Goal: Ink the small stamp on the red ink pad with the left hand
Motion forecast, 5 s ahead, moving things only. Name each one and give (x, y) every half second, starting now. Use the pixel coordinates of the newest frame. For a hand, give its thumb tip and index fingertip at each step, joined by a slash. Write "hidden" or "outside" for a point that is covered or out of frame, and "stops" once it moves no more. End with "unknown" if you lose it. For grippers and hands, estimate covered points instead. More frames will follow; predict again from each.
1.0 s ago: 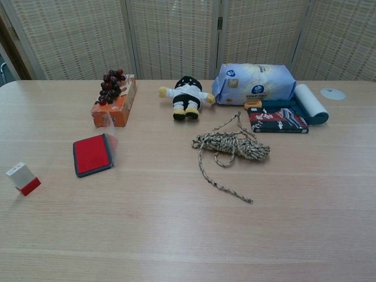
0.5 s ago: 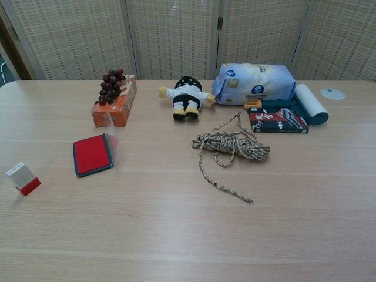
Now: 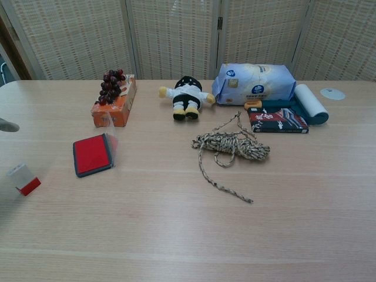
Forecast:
small white and red stamp: (23, 179) (23, 179) (23, 179) (23, 179) (23, 179) (21, 180) (19, 178) (24, 163) (44, 151) (68, 148) (78, 148)
left robot hand: (0, 166)/(17, 128) (0, 175)/(32, 153) (0, 181)/(29, 160) (1, 185)/(31, 164) (11, 184)/(33, 168) (9, 183)/(27, 170) (9, 180)/(21, 166) (13, 166)/(22, 150) (35, 152)/(41, 137) (61, 149)/(65, 135) (71, 148)/(74, 135)

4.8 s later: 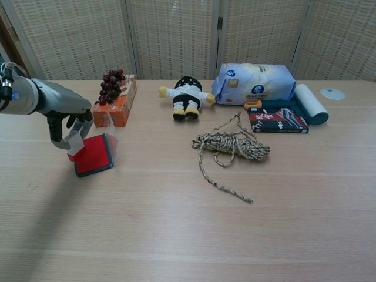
small white and red stamp: (75, 146) (81, 150) (83, 152) (68, 149) (38, 150) (24, 155) (27, 164) (29, 169) (35, 169) stops
left robot hand: (69, 147)/(72, 134) (75, 150)/(78, 137) (77, 152)/(80, 139) (62, 150)/(64, 136) (31, 152)/(33, 137) (16, 158)/(19, 142) (20, 166)/(22, 151) (21, 171)/(23, 157) (22, 174)/(46, 147) (11, 150)/(29, 117) (0, 126)/(6, 90)

